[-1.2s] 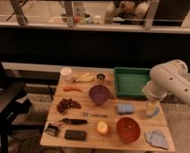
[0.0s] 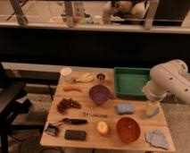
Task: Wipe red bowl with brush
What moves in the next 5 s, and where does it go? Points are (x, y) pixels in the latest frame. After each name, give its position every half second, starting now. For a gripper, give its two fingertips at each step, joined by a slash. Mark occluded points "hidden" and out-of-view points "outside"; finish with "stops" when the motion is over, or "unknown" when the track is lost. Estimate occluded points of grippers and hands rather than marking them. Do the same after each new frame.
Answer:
robot's right gripper: (149, 111)/(143, 90) (149, 111)/(143, 90) (148, 112)/(142, 90) (144, 116)/(137, 93) (137, 121)/(130, 97) (131, 123)/(124, 99) (123, 127)/(116, 102) (117, 131)/(111, 106) (110, 134)/(105, 108) (104, 137)/(100, 110) (99, 138)/(96, 112)

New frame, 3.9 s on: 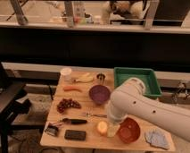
robot's right gripper: (110, 133)/(105, 107) (105, 136)/(101, 110) (101, 138)/(97, 112) (96, 138)/(94, 112) (91, 138)/(90, 112) (88, 136)/(88, 111) (85, 134)/(86, 110) (81, 131)/(83, 108) (77, 130)/(79, 107) (74, 130)/(76, 107) (71, 130)/(72, 109)

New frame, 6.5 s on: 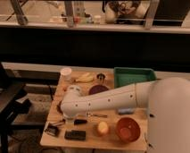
black-handled brush: (65, 125) (65, 125) (65, 125) (66, 124) (66, 123) (66, 122) (66, 122) (64, 124) (62, 124) (61, 125) (67, 123)
robot's right gripper: (68, 129)/(68, 108) (69, 127)/(69, 106) (73, 126)/(73, 106) (76, 122)/(76, 109) (77, 123)/(77, 110) (77, 121)/(77, 113) (77, 118)/(77, 117) (75, 120)/(75, 118) (72, 120)/(72, 118) (71, 119)/(71, 117) (74, 114)/(74, 112)

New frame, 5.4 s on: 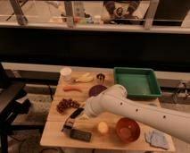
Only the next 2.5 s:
black-handled brush: (73, 121) (80, 117) (81, 117) (87, 117) (96, 117) (102, 117)
black rectangular eraser: (81, 135) (96, 138) stops
robot's right gripper: (78, 112)/(79, 110) (83, 111)/(84, 108) (85, 109)/(85, 107) (91, 108)/(91, 106) (100, 109)/(101, 106) (108, 109)/(108, 106)

